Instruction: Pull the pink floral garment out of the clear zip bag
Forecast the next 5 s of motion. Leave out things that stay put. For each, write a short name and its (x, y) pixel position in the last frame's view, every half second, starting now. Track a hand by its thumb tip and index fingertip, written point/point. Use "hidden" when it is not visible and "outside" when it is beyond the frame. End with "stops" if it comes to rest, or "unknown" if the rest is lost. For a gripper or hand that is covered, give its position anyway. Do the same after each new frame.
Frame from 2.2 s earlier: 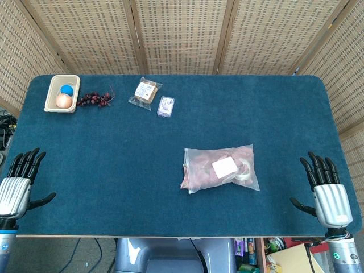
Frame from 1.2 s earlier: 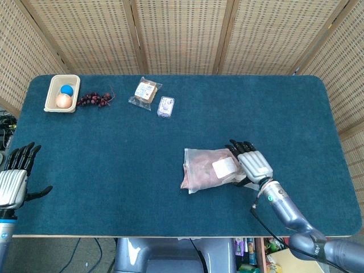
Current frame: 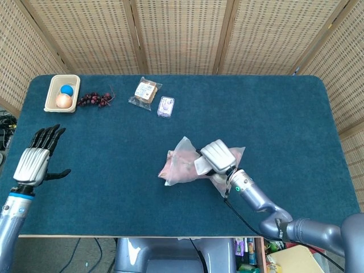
pink floral garment: (199, 167) (173, 163) (172, 163) (173, 163) (176, 162) (177, 164) (175, 170) (168, 171) (163, 171) stops
clear zip bag: (203, 165) (178, 161) (176, 162) (178, 162) (180, 161) (181, 163) (180, 169) (171, 172) (165, 172) stops
left robot hand: (71, 170)/(65, 129) (115, 159)/(122, 136) (137, 160)/(144, 141) (144, 163)/(150, 144) (146, 165)/(152, 147) (147, 163)/(150, 154) (145, 163)/(146, 157) (137, 157)/(139, 151) (133, 153)/(135, 146) stops
right robot hand: (206, 173)/(197, 151) (182, 169)/(172, 147) (180, 171)/(169, 148) (182, 170)/(171, 147) (185, 170)/(173, 146) (186, 172)/(175, 149) (186, 177)/(175, 154) (193, 180)/(176, 151) (196, 187)/(188, 166) (187, 199)/(198, 195) (176, 202)/(187, 196)

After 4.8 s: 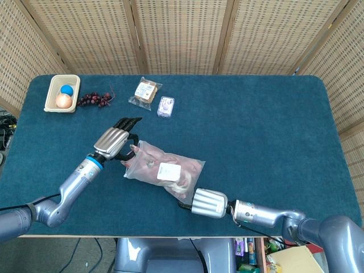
pink floral garment: (163, 171) (163, 171) (164, 171) (163, 169) (162, 170) (161, 171) (160, 168) (147, 157) (117, 143) (107, 148) (107, 151)
clear zip bag: (165, 172) (165, 172) (165, 171) (164, 169) (164, 170) (165, 172) (167, 170) (180, 160) (206, 145) (219, 140) (222, 144)
left robot hand: (134, 152)/(135, 146) (136, 154)/(137, 147) (137, 154)/(138, 147) (136, 154)/(137, 146) (135, 153)/(136, 146) (133, 153)/(135, 146) (128, 148)/(130, 141) (102, 133)/(102, 126) (53, 114)/(52, 107) (37, 113)/(36, 107) (33, 131)/(20, 92)
right robot hand: (179, 204)/(189, 198) (173, 199)/(182, 194) (167, 196)/(175, 192) (165, 195)/(173, 191) (168, 196)/(174, 192) (171, 197)/(176, 192) (176, 194)/(181, 189) (193, 182)/(197, 176) (219, 162)/(224, 157) (231, 156)/(237, 151) (245, 166)/(235, 148)

